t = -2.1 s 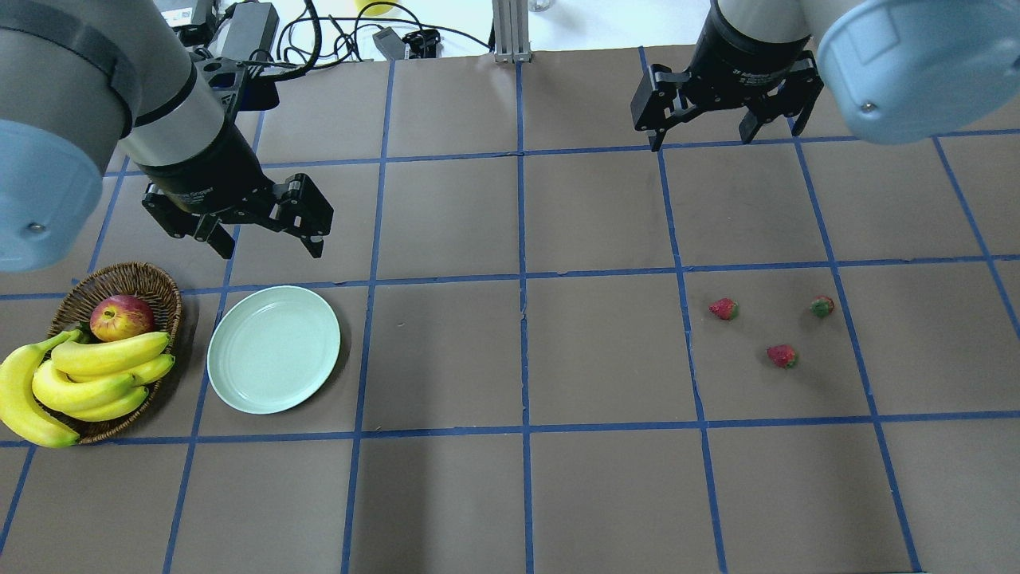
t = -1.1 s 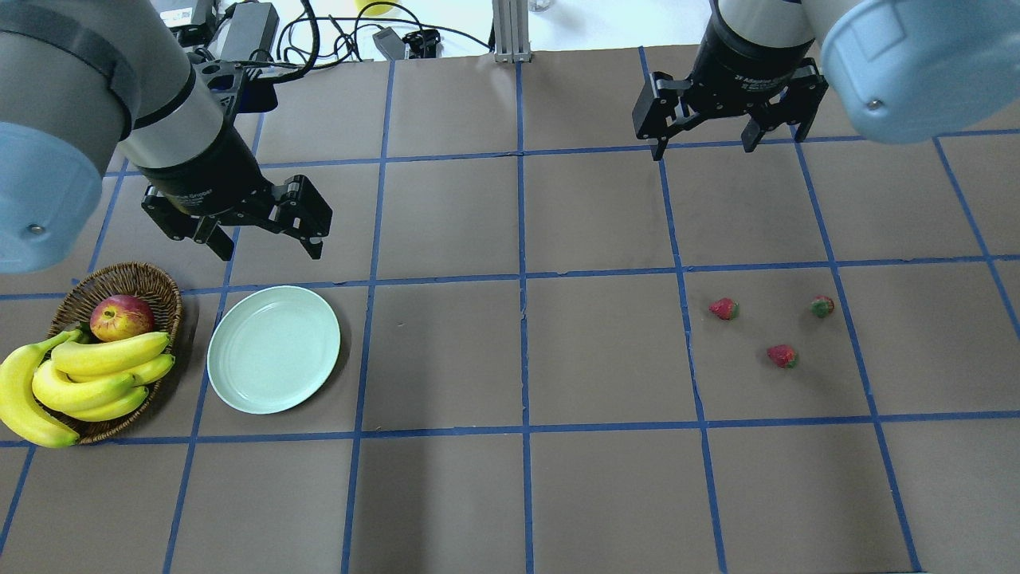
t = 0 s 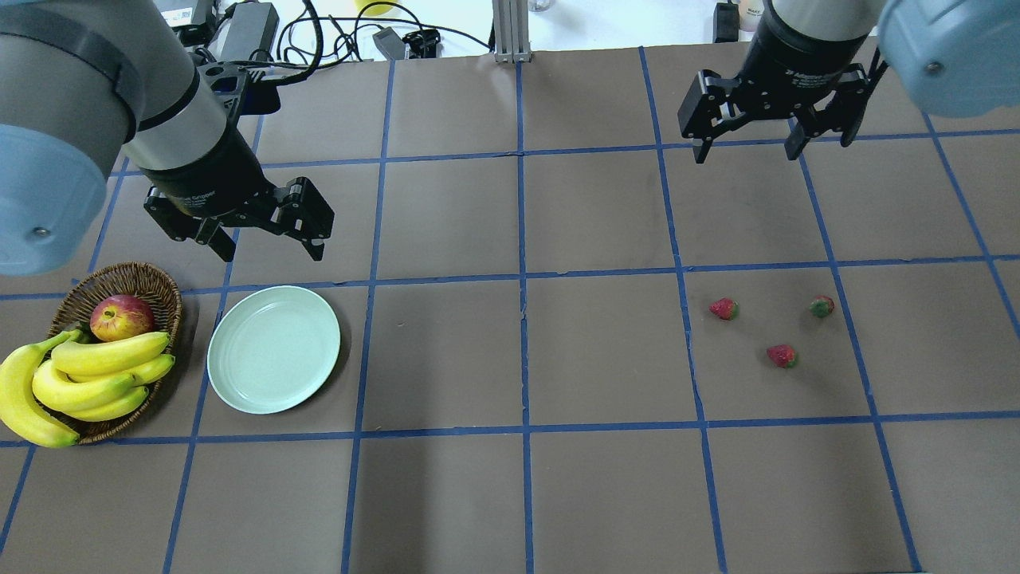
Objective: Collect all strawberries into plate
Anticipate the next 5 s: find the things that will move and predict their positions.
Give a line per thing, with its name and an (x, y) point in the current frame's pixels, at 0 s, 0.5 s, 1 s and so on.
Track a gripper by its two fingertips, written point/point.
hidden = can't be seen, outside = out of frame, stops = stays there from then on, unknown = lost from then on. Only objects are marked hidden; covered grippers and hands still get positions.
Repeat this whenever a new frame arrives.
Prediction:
red strawberry: (724, 309) (724, 309) (724, 309) (724, 309) (724, 309) (722, 309) (678, 305) (634, 300) (588, 298) (534, 305) (480, 311)
robot's right gripper: (721, 173)/(804, 172) (725, 249)/(795, 245) (711, 288)/(772, 283) (704, 309)/(762, 305) (699, 310)/(752, 307) (705, 312)/(739, 310) (705, 300)/(729, 299) (661, 295)/(685, 294) (557, 296)/(581, 298) (472, 303)/(495, 307) (459, 301)/(501, 308)

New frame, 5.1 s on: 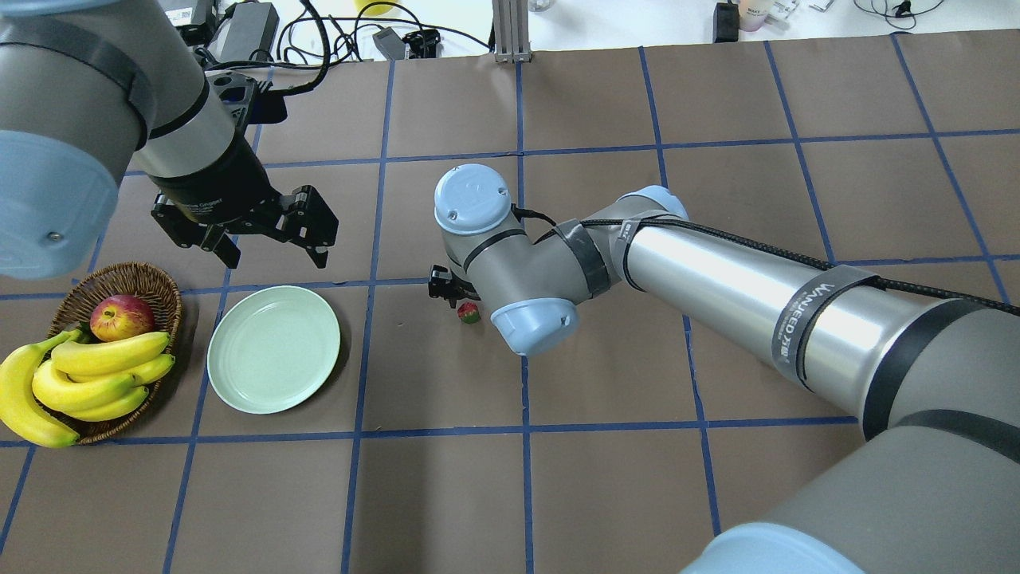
red strawberry: hidden (783, 356) (783, 356) (783, 356) (783, 356) (784, 357) (783, 357) (731, 348) (618, 342) (520, 337) (501, 336)
robot's right gripper: (462, 298)/(509, 305) (551, 282)/(610, 284) (667, 298)/(728, 300) (737, 313)/(798, 317) (750, 344)/(809, 348) (763, 354)/(804, 357) (771, 355)/(794, 356) (716, 335)/(740, 335) (601, 339)/(624, 342) (509, 330)/(530, 336) (484, 326)/(517, 334)

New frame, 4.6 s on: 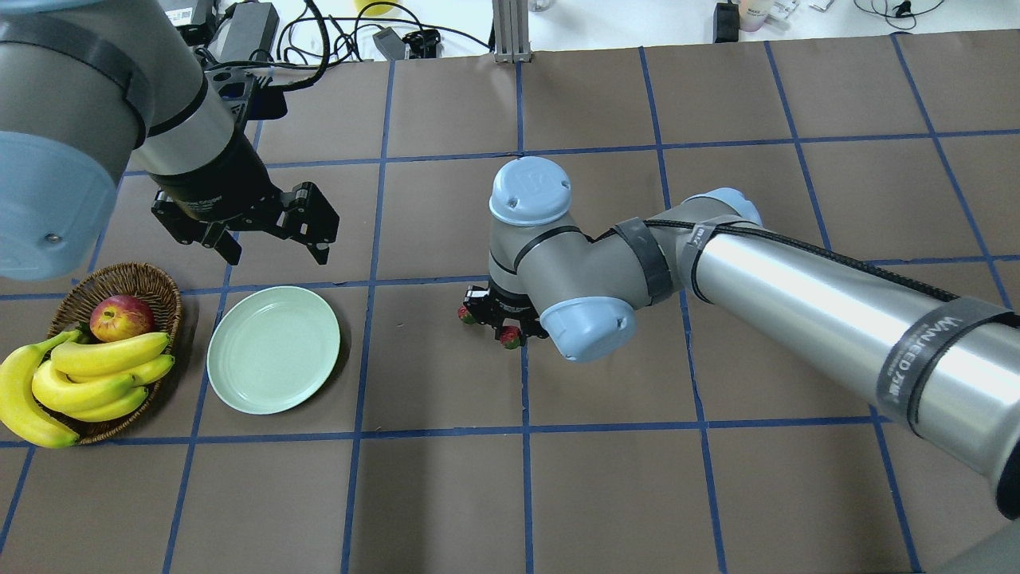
red strawberry with green top: hidden hidden hidden (822, 306) (822, 306) (822, 306) (822, 306) (817, 314) (773, 300) (633, 310) (489, 327)
robot's right gripper: (503, 330)/(525, 335) (483, 325)/(520, 333) (535, 288)/(593, 293) (683, 255)/(744, 253) (794, 271)/(853, 265) (793, 300)/(849, 292) (802, 307)/(830, 303) (804, 315)/(824, 312) (749, 300)/(770, 298) (614, 303)/(635, 306) (473, 320)/(493, 326)

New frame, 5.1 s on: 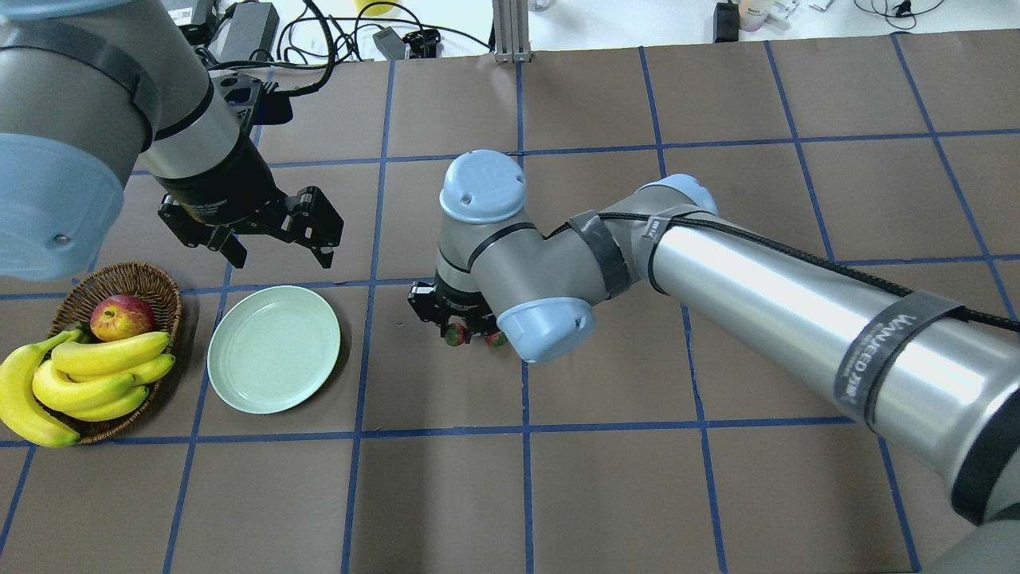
red strawberry with green top: (456, 333) (433, 355) (422, 356) (422, 346) stops
robot's left gripper: (250, 265)/(327, 260) (251, 265)/(328, 260) (251, 265)/(328, 260) (250, 266)/(328, 260) (250, 262)/(327, 256) (264, 279)/(340, 263) (322, 311)/(391, 288) (355, 354)/(419, 335) (384, 368)/(442, 349) (398, 367)/(454, 351) (407, 369)/(456, 355)
robot's right gripper: (449, 327)/(470, 332) (422, 350)/(443, 354) (415, 345)/(456, 352) (446, 304)/(509, 311) (577, 231)/(652, 228) (616, 159)/(704, 155) (644, 124)/(733, 125) (681, 116)/(771, 120) (673, 135)/(762, 134) (738, 103)/(828, 110) (716, 131)/(801, 138)

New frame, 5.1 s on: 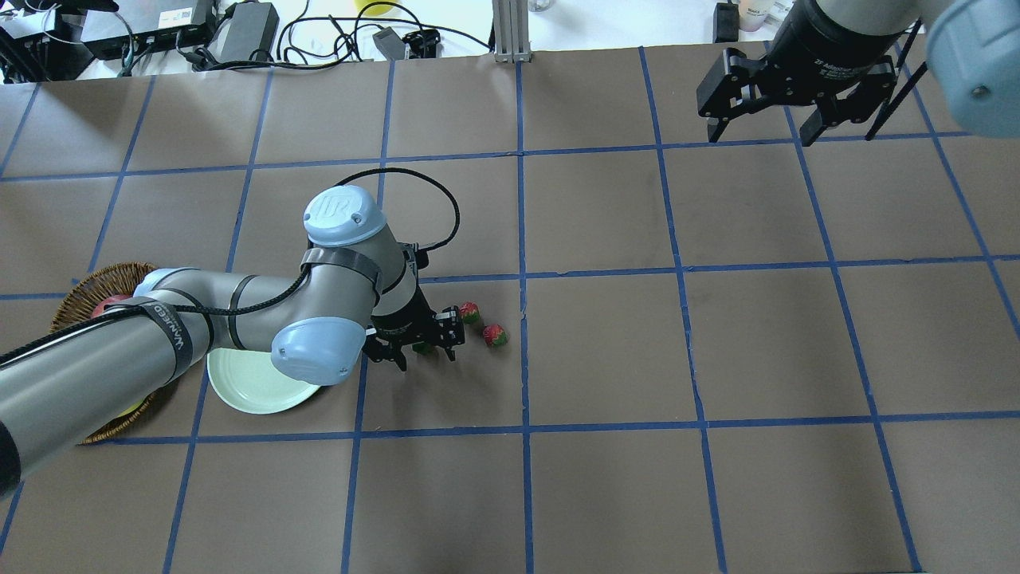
red strawberry with green top: (422, 343) (428, 338) (439, 326) (443, 318) (441, 314) (441, 314) (441, 314) (441, 314) (441, 314) hidden hidden
robot's left gripper: (408, 369)/(456, 356) (425, 367)/(442, 363) (432, 346)/(432, 346) (420, 346)/(440, 341) (404, 331)/(456, 317) (403, 316)/(456, 317) (408, 319)/(455, 332) (411, 316)/(455, 332) (416, 316)/(455, 331) (421, 318)/(454, 331) (429, 322)/(449, 329)
robot's right gripper: (715, 133)/(800, 139) (715, 135)/(800, 139) (705, 141)/(792, 134) (689, 144)/(777, 138) (687, 145)/(774, 142) (682, 139)/(767, 136) (675, 152)/(760, 150) (678, 152)/(764, 150) (684, 153)/(770, 150) (691, 158)/(779, 154) (690, 161)/(777, 157)

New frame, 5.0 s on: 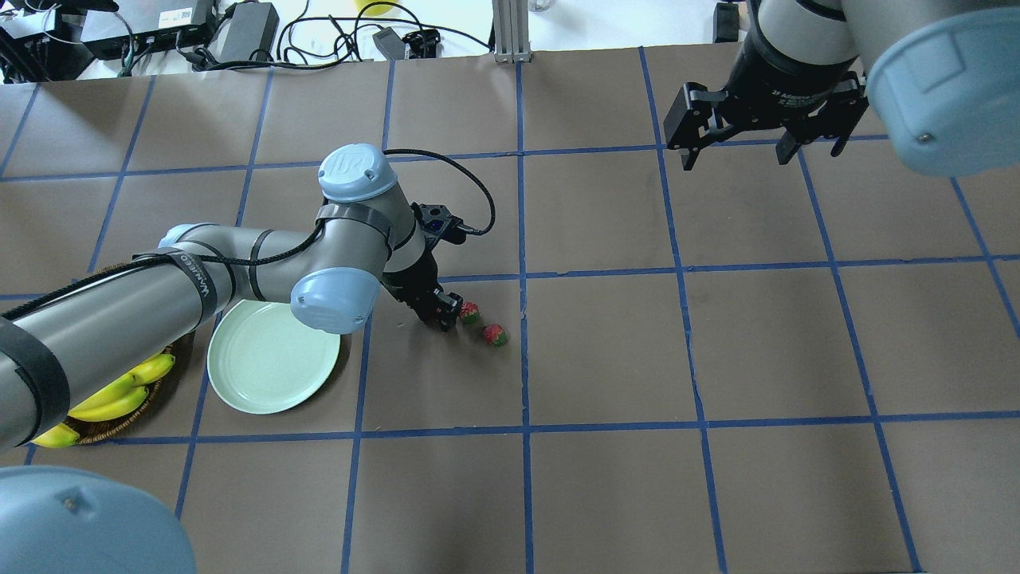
red strawberry: (469, 312) (469, 312) (469, 312) (469, 312) (469, 312) (469, 312) (469, 312) (469, 312) (469, 312) (462, 305) (448, 287)
robot's left gripper: (429, 321)/(450, 330) (429, 317)/(445, 324) (404, 309)/(422, 316) (306, 297)/(325, 302) (242, 327)/(262, 329) (241, 333)/(288, 334) (313, 303)/(371, 292) (387, 307)/(437, 273) (430, 321)/(472, 283) (449, 329)/(486, 296) (464, 324)/(478, 311)

